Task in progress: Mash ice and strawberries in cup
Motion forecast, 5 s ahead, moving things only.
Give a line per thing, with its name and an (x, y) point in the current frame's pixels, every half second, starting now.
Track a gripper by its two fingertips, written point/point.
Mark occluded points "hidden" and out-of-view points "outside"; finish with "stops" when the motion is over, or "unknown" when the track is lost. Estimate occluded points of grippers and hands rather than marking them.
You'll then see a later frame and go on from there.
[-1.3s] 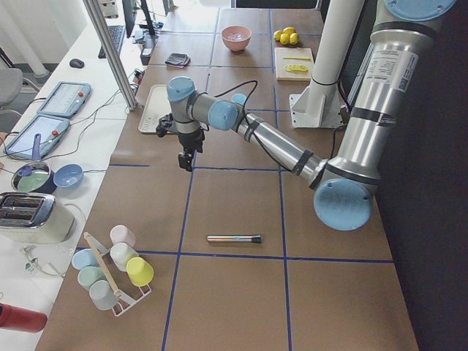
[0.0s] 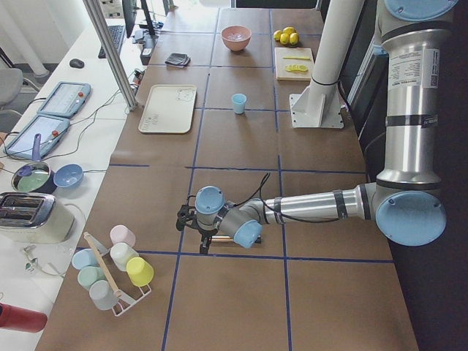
steel muddler with black tip: (234, 238) (234, 239) (234, 239) (233, 239) (215, 202) hidden hidden (235, 63) (234, 66) (236, 73) (239, 81)
robot's left gripper: (206, 249)/(211, 227) (212, 249)/(218, 228) (215, 248)/(220, 230) (216, 241)/(218, 235) (200, 202)/(204, 196) (185, 136)/(190, 133) (204, 85)/(210, 84) (227, 50)/(233, 49) (234, 47)/(240, 47) (233, 61)/(239, 60) (238, 67)/(243, 66)

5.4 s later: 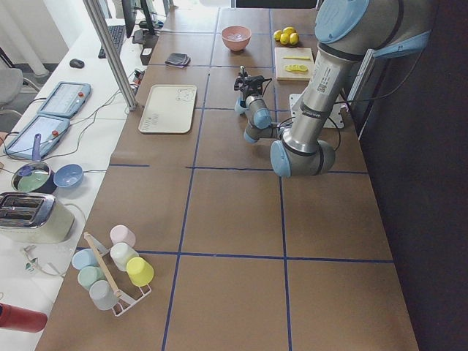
steel muddler with black tip: (242, 88) (237, 80) (232, 73) (231, 78) (229, 83) (227, 88) (224, 122) (220, 157) (220, 196) (223, 226) (222, 233)
robot's left gripper: (240, 73)/(245, 73) (238, 70)/(244, 70) (229, 59)/(235, 57) (224, 46)/(230, 44) (219, 57)/(223, 55) (215, 77)/(219, 76) (204, 109)/(208, 107) (197, 153)/(199, 150) (203, 201)/(205, 196) (204, 235)/(205, 229) (202, 239)/(203, 233)

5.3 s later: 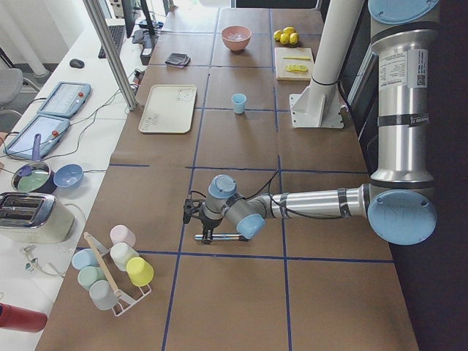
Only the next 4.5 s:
robot's left gripper: (204, 241)/(205, 229) (208, 240)/(213, 220) (197, 257)/(206, 235) (197, 249)/(205, 225) (205, 250)/(211, 225) (206, 249)/(214, 224) (212, 254)/(218, 228) stops

